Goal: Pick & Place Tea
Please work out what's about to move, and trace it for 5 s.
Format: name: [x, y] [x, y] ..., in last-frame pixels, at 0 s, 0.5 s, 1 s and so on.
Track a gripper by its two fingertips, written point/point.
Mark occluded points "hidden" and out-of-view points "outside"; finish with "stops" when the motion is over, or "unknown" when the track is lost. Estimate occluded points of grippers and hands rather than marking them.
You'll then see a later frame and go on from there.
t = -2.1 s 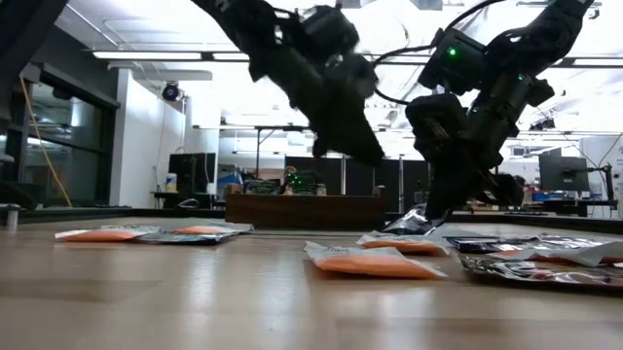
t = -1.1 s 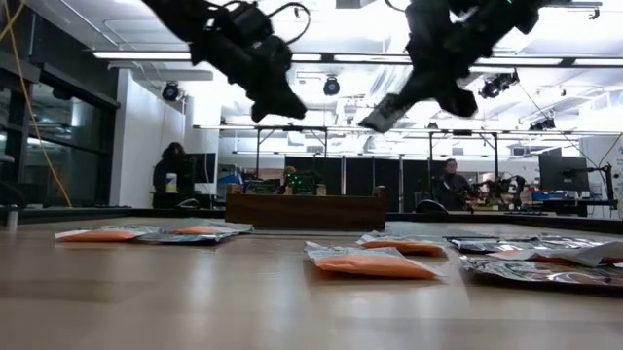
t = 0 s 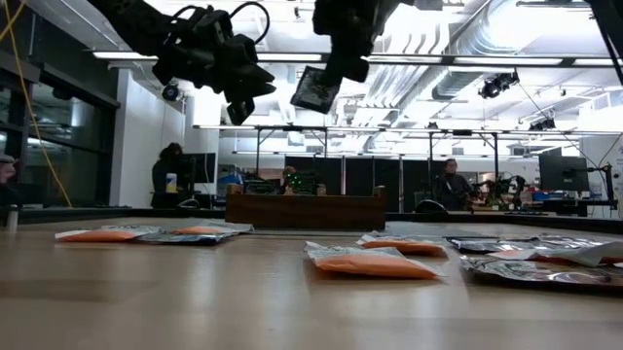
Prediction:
silver foil tea packet: [316, 89] [310, 88] [301, 88] [293, 86] [292, 85] [290, 92] [275, 115] [261, 143] [265, 166] [264, 172] [264, 179]
robot's left gripper: [276, 88]/[274, 79] [286, 86]/[283, 70] [289, 89]/[288, 72] [293, 82]/[291, 67] [294, 80]/[294, 78] [293, 85]/[293, 85] [274, 118]/[274, 118] [260, 135]/[260, 135] [265, 159]/[265, 159] [267, 167]/[267, 167] [264, 173]/[265, 172]
robot's right gripper: [322, 83]/[322, 83] [319, 83]/[319, 83] [306, 81]/[306, 81] [300, 78]/[300, 78] [300, 77]/[300, 77] [301, 79]/[303, 83] [322, 75]/[329, 85] [327, 74]/[334, 85] [334, 62]/[342, 73] stops

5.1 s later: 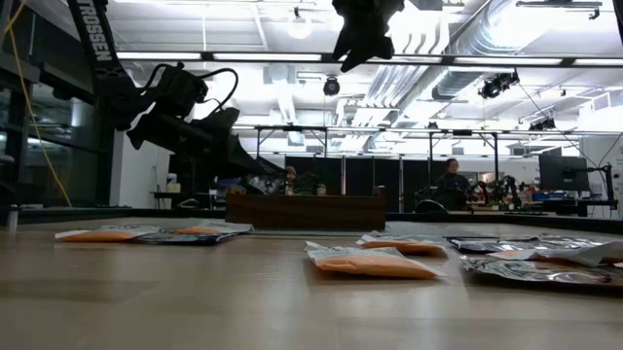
orange and white tea packet: [106, 234] [106, 234] [106, 234] [106, 234] [106, 234] [106, 234] [106, 234] [101, 234] [94, 234] stops
robot's left gripper: [264, 173]/[265, 171] [263, 176]/[267, 167] [265, 141]/[266, 127] [233, 151]/[234, 134] [187, 163]/[196, 143] [147, 184]/[158, 165] [137, 209]/[147, 190] [99, 239]/[111, 227] [113, 221]/[126, 206] [143, 198]/[157, 182] [142, 220]/[162, 203]
robot's right gripper: [334, 59]/[342, 70] [333, 58]/[341, 70] [321, 75]/[326, 90] [285, 73]/[288, 93] [267, 75]/[269, 96] [245, 103]/[247, 111] [209, 172]/[209, 172] [212, 168]/[212, 168] [216, 190]/[216, 190] [215, 220]/[215, 220] [225, 250]/[225, 250]

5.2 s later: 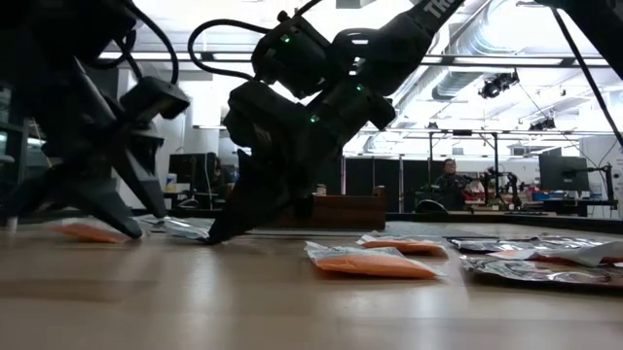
silver foil tea packet: [177, 229] [187, 226] [197, 222] [208, 211] [223, 189] [238, 167] [247, 159] [247, 173] [250, 183] [250, 193] [250, 197]
robot's left gripper: [139, 237]/[163, 219] [147, 239]/[161, 229] [152, 234]/[152, 234] [191, 164]/[191, 164] [217, 128]/[217, 128] [221, 127]/[221, 127] [243, 152]/[243, 152] [249, 160]/[249, 160] [246, 171]/[246, 171] [246, 173]/[245, 170] [245, 136]/[245, 136]
robot's right gripper: [224, 250]/[224, 250] [224, 251]/[224, 251] [224, 233]/[224, 233] [263, 68]/[263, 68] [335, 54]/[335, 54] [365, 79]/[365, 79] [371, 85]/[371, 85] [370, 86]/[370, 86] [370, 85]/[370, 86] [370, 85]/[370, 86] [341, 76]/[341, 76]

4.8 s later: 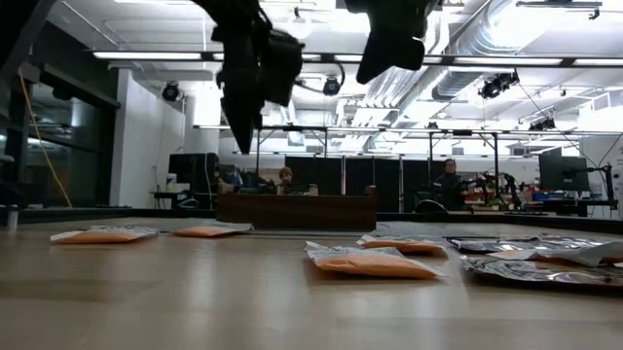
orange and white tea packet: [103, 235] [103, 235] [103, 235] [103, 234] [103, 232] [103, 229] [103, 230] [103, 230] [119, 220] [202, 172] [248, 117]
robot's left gripper: [246, 155]/[246, 154] [194, 157]/[194, 157] [124, 210]/[124, 210] [111, 221]/[111, 221] [107, 216]/[107, 216] [110, 205]/[109, 203] [108, 236]/[106, 213] [92, 236]/[92, 233] [106, 233]/[106, 233] [201, 164]/[201, 164] [242, 101]/[242, 101]
robot's right gripper: [359, 81]/[359, 81] [296, 81]/[296, 82] [197, 114]/[197, 114] [149, 160]/[149, 160] [134, 232]/[134, 232] [150, 253]/[150, 253] [151, 253]/[151, 253] [148, 255]/[148, 255] [162, 154]/[162, 154] [259, 53]/[260, 55] [270, 49]/[281, 68]

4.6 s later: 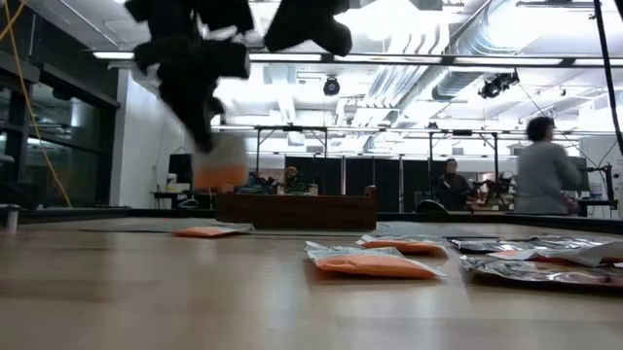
orange and white tea packet: [219, 162] [255, 106] [255, 103] [276, 73] [280, 59] [277, 53] [275, 53] [278, 54] [311, 87] [323, 135] [340, 168]
robot's left gripper: [209, 153]/[209, 153] [244, 97]/[244, 97] [243, 96]/[243, 96] [264, 69]/[264, 69] [270, 52]/[270, 52] [263, 49]/[263, 49] [263, 47]/[263, 47] [264, 47]/[262, 44] [241, 48]/[238, 42] [215, 100]/[215, 86] [245, 88]/[246, 69]
robot's right gripper: [268, 47]/[270, 51] [272, 53]/[283, 72] [300, 44]/[310, 58] [318, 43]/[326, 58] [291, 22]/[299, 42] [286, 28]/[292, 41] [288, 34]/[288, 34] [291, 38]/[291, 38] [322, 72]/[322, 72] [335, 121]/[335, 121] [355, 163]/[355, 163]

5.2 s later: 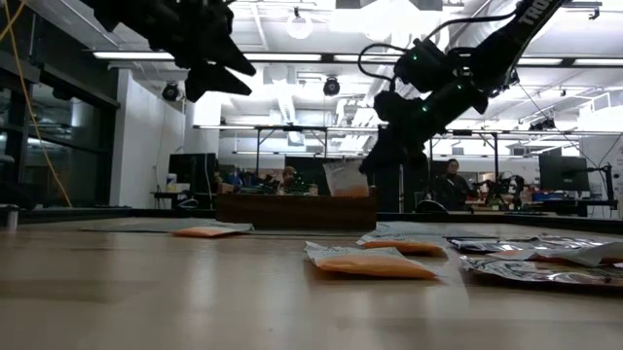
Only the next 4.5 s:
orange and white tea packet: [348, 180] [347, 182] [347, 192] [346, 203] stops
robot's left gripper: [252, 90]/[256, 72] [258, 133]/[269, 115] [250, 143]/[263, 128] [234, 156]/[247, 143] [195, 187]/[206, 172] [181, 204]/[191, 189] [182, 206]/[190, 193] [182, 207]/[189, 196] stops
robot's right gripper: [359, 170]/[359, 170] [359, 170]/[359, 170] [359, 182]/[359, 182] [357, 179]/[361, 183] [327, 131]/[333, 143] [278, 157]/[286, 167] [241, 205]/[252, 211] [242, 222]/[256, 225] [237, 228]/[253, 231] [247, 231]/[248, 231]

